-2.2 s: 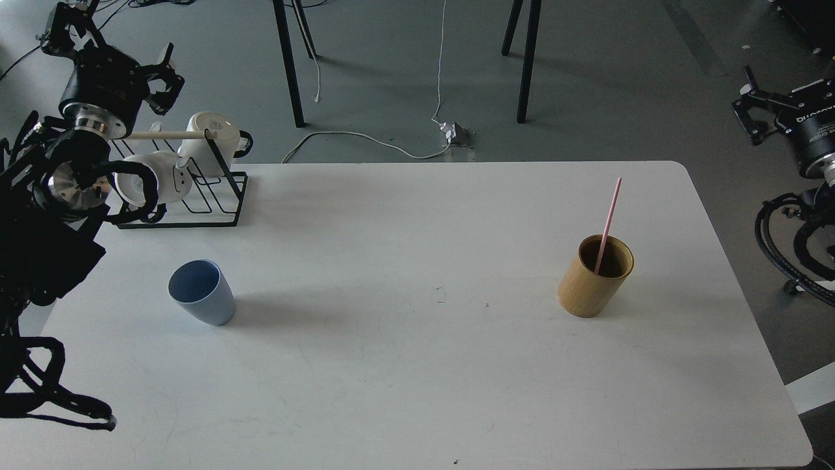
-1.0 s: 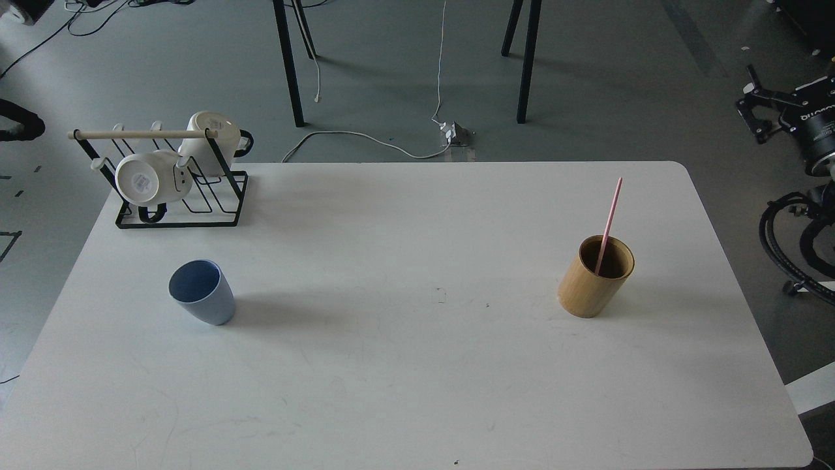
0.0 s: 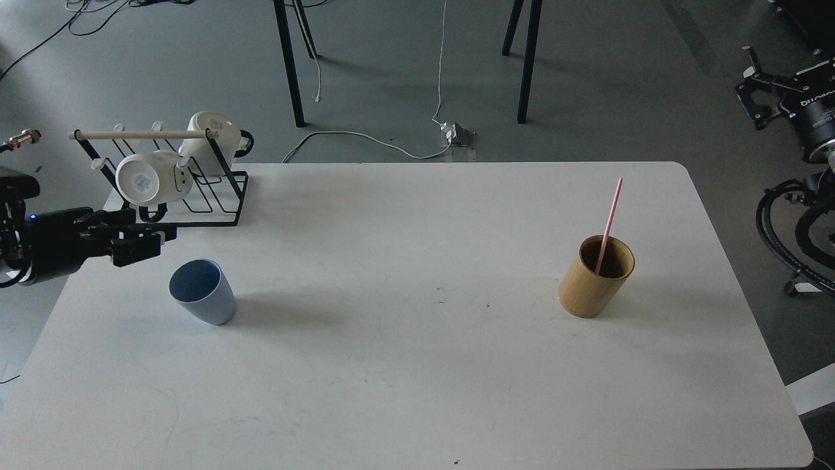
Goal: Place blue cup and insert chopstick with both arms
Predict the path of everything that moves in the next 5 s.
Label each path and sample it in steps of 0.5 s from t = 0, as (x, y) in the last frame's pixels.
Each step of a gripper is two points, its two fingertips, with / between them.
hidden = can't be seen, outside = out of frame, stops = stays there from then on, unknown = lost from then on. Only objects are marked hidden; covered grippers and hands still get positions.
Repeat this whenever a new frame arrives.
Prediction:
blue cup: (202, 291) (204, 291) (211, 292) (260, 270) (370, 263) (430, 289) (436, 300) stops
robot's left gripper: (167, 232)/(130, 217) (192, 272)/(167, 260) (187, 267)/(186, 266) (209, 231)/(209, 230) (369, 228)/(368, 227) (423, 255)/(422, 254) (431, 267)/(429, 264) (433, 270)/(430, 263) (442, 264)/(427, 238) (433, 51)/(404, 79) outside
robot's right gripper: outside/(757, 47) outside/(753, 46) outside/(762, 45) outside/(762, 43) outside/(788, 28) outside/(821, 19) outside/(832, 14) outside outside outside/(808, 24) outside/(722, 61)

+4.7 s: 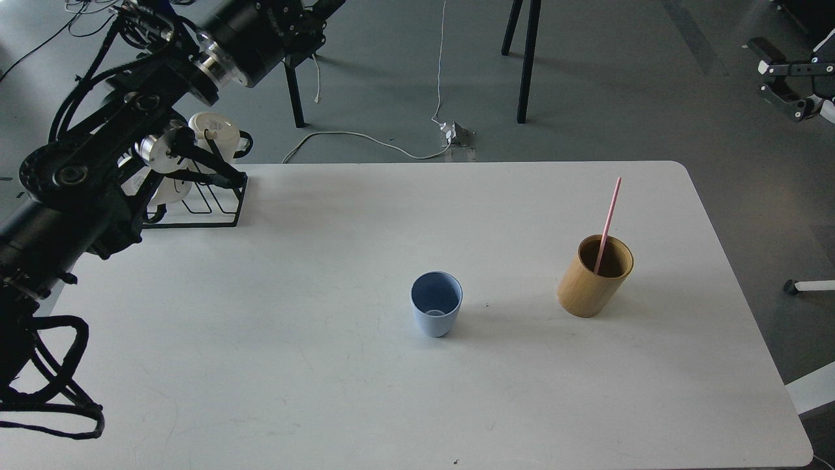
pink chopstick: (604, 240) (604, 240) (604, 240) (604, 240) (605, 240) (611, 219) (621, 136) (528, 142) (457, 202) (442, 231) (437, 250)
robot's left gripper: outside outside/(248, 30) (169, 17)/(229, 61) (162, 20)/(222, 63) (160, 19)/(220, 62) (160, 18)/(220, 62) (155, 12)/(216, 57) stops
robot's right gripper: outside/(755, 35) (688, 53)/(704, 92) (612, 177)/(650, 186) (600, 206)/(619, 207) (600, 210)/(604, 210) (607, 196)/(610, 196) (629, 91)/(633, 90) (510, 96)/(513, 96) (451, 162)/(455, 162) (431, 203)/(435, 202) (424, 215)/(438, 212)

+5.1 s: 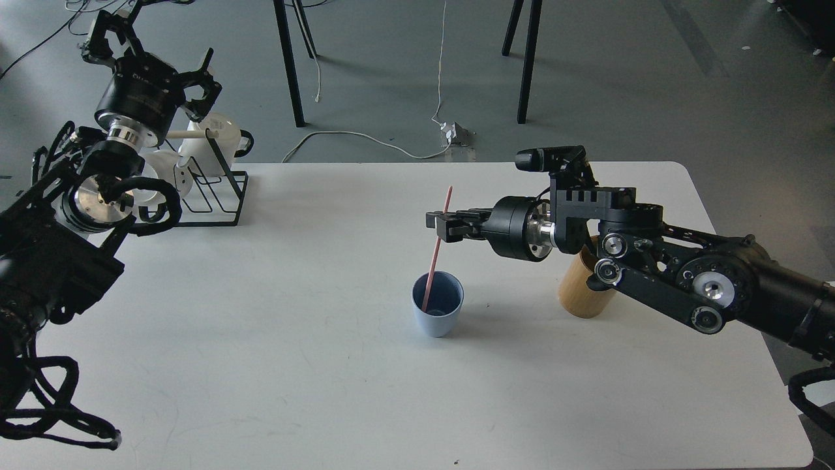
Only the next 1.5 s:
robot's right gripper: (425, 217)/(439, 215) (423, 151)/(465, 154) outside/(575, 22) outside/(684, 43)

